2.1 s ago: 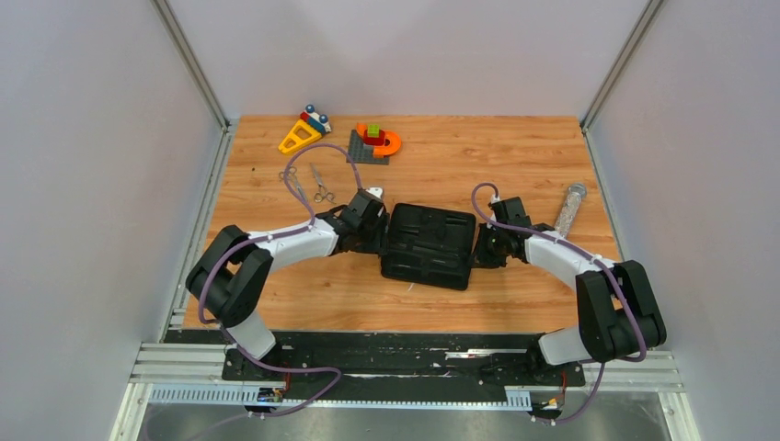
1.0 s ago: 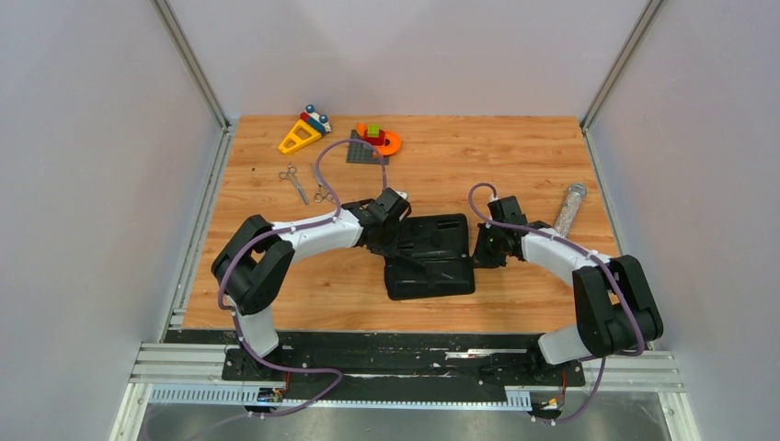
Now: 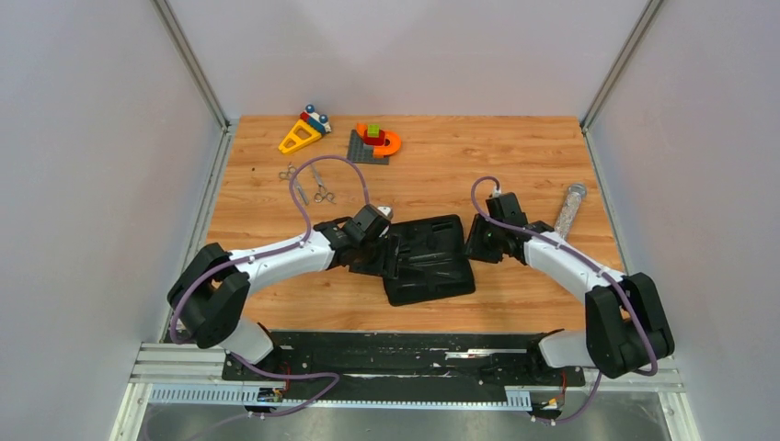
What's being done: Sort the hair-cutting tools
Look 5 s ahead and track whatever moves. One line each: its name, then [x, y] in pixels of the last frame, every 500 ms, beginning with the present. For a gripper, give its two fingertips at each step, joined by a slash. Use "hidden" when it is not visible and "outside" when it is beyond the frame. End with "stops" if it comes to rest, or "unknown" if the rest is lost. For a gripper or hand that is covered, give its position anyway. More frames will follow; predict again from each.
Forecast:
black zip tool case: [429, 259] [429, 259] [425, 256] [414, 250] stops
robot's left gripper: [373, 272]/[397, 275] [383, 278]/[400, 280] [379, 260]/[389, 261] [362, 240]/[375, 240] [361, 239]/[369, 239] [353, 242]/[366, 242] [352, 258]/[366, 258] [353, 257]/[372, 256] [367, 255]/[370, 254] stops
robot's right gripper: [462, 253]/[471, 256] [445, 267]/[456, 267] [435, 271]/[449, 267] [420, 274]/[431, 268] [423, 272]/[426, 270] [425, 271]/[427, 268] [424, 271]/[427, 268] [425, 271]/[427, 268] [425, 271]/[427, 268] [430, 272]/[432, 268] [440, 274]/[441, 273]

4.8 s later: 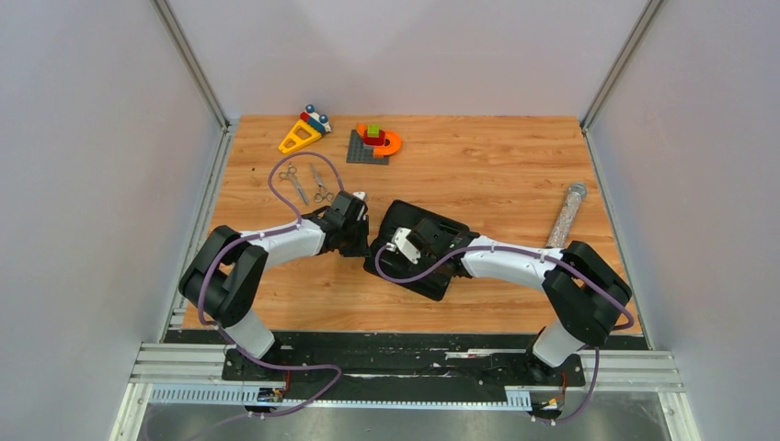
robot's left gripper: [368, 253]/[368, 253] [368, 253]/[368, 253] [368, 254]/[368, 254] [368, 254]/[368, 254] [367, 254]/[367, 254] [367, 254]/[367, 254] [367, 254]/[367, 254] [367, 254]/[367, 254] [367, 255]/[367, 255] [364, 266]/[364, 266] [366, 290]/[376, 290]
robot's right gripper: [439, 274]/[440, 273] [442, 280]/[445, 273] [426, 267]/[431, 258] [423, 266]/[425, 261] [425, 265]/[426, 262] [426, 265]/[427, 262] [428, 267]/[430, 264] [429, 268]/[431, 265] [435, 265]/[448, 250] [455, 223]/[493, 219] [459, 234]/[493, 236]

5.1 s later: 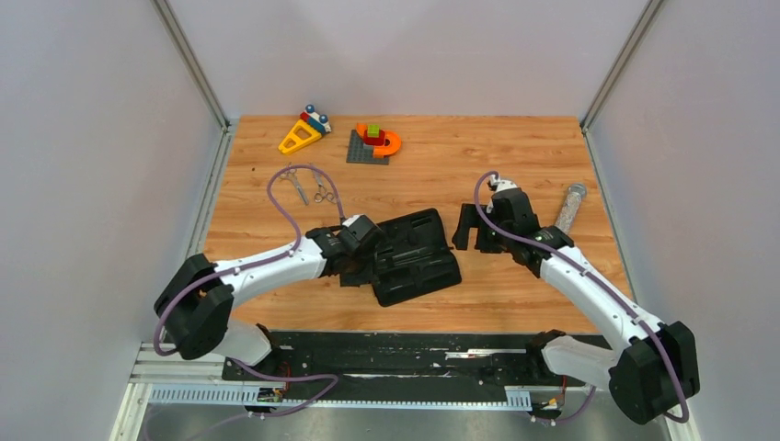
silver hair scissors: [294, 184] [294, 184] [294, 184] [294, 184] [294, 184] [294, 185] [295, 186] [296, 193] [303, 233] [311, 269] [323, 277]
robot's left gripper: [360, 283]/[376, 281] [359, 266]/[376, 262] [363, 273]/[377, 270] [369, 273]/[383, 271] [372, 272]/[385, 269] [329, 215]/[347, 209] [285, 190]/[302, 183] [291, 188]/[297, 185] [294, 225]/[297, 224] [313, 266]/[315, 266] [324, 274]/[326, 273]
robot's right gripper: [454, 239]/[486, 241] [446, 253]/[473, 254] [433, 253]/[458, 253] [431, 253]/[445, 252] [435, 254]/[448, 254] [433, 235]/[461, 236] [442, 238]/[472, 238] [447, 237]/[477, 238] [448, 241]/[478, 241] [445, 252]/[474, 252] [433, 250]/[459, 249]

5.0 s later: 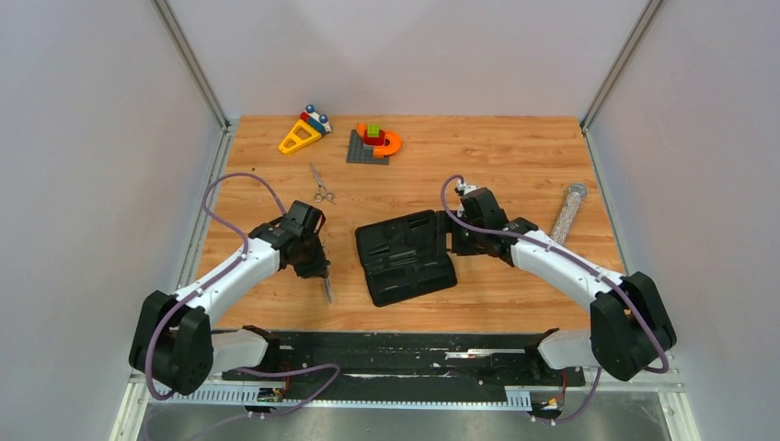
silver hair scissors: [324, 278] [340, 256] [371, 243] [390, 240] [408, 238] [428, 235] [442, 230] [439, 231] stops
robot's left gripper: [324, 273]/[326, 272] [339, 259]/[341, 258] [368, 247]/[370, 247] [387, 241]/[389, 243] [387, 236]/[395, 244] [341, 224]/[365, 226] [347, 241]/[360, 239] [356, 242]/[362, 240] stops
robot's right gripper: [432, 249]/[458, 248] [413, 230]/[436, 230] [392, 215]/[412, 216] [390, 218]/[399, 219] [398, 219]/[399, 219] [441, 218]/[443, 219] [457, 214]/[458, 215] [452, 215]/[453, 216] stops

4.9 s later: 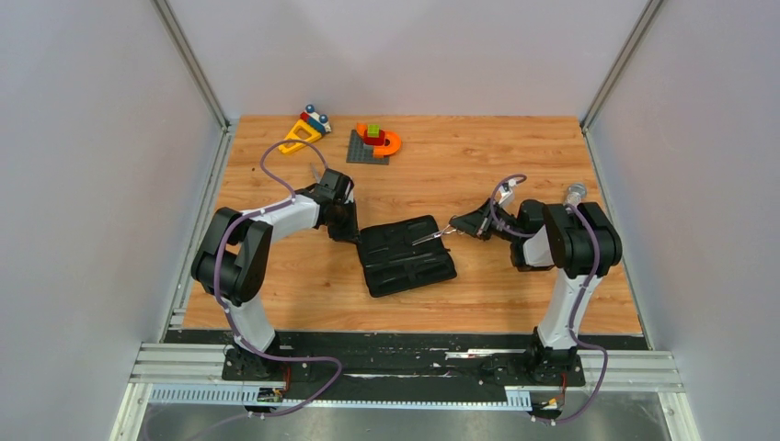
robot's right gripper: [450, 220]/[451, 220] [448, 220]/[449, 220] [442, 222]/[444, 225] [452, 220]/[463, 226] [459, 229]/[470, 232] [457, 231]/[466, 232] [452, 236]/[455, 235] [446, 233]/[448, 232] [442, 233]/[448, 229] [434, 229]/[441, 214] [430, 241]/[430, 226]

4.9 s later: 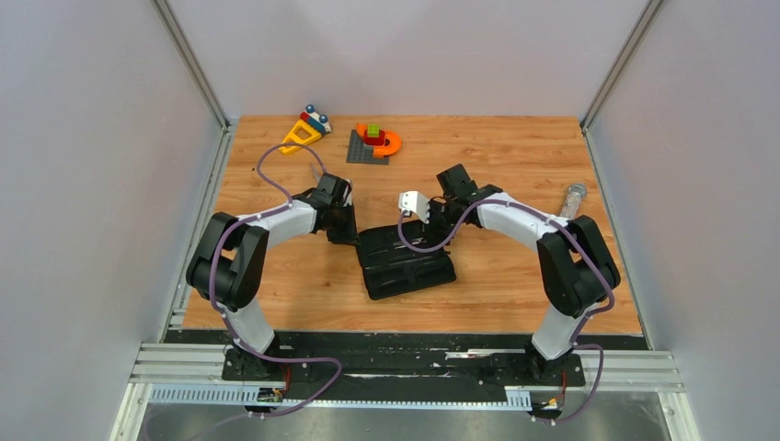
black zip tool case: [406, 259] [406, 259] [404, 260] [399, 262] [391, 265] stops
silver hair scissors: [427, 241] [425, 241] [425, 242] [421, 246] [415, 253] [410, 254] stops
robot's right gripper: [429, 240]/[430, 225] [430, 243]/[430, 229] [428, 239]/[428, 236] [422, 245]/[421, 243] [419, 256]/[418, 253] [413, 255]/[413, 252] [406, 260]/[405, 252] [419, 252]/[419, 242] [425, 259]/[425, 252] [421, 259]/[421, 254] [415, 263]/[415, 260]

